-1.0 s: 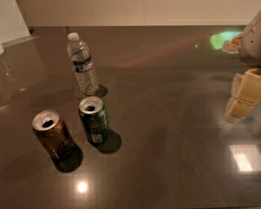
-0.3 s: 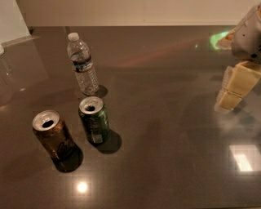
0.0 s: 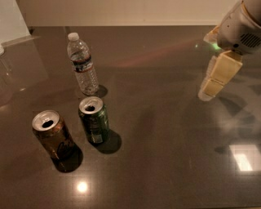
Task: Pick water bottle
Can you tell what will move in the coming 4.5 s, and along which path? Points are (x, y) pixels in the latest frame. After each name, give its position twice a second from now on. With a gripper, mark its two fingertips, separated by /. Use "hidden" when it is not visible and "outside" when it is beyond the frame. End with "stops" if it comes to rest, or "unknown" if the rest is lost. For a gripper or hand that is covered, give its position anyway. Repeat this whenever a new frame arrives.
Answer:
clear plastic water bottle: (83, 66) (83, 66) (83, 66) (83, 66) (83, 66) (83, 66) (83, 66) (83, 66) (84, 65) (87, 60)
robot gripper: (204, 98)/(206, 39) (176, 84)/(183, 34) (147, 78)/(157, 31) (118, 75)/(133, 28) (93, 72)/(115, 28) (81, 72)/(105, 29) (72, 72)/(97, 31) (69, 70)/(93, 35) (71, 62)/(85, 47) (75, 55)/(87, 44)

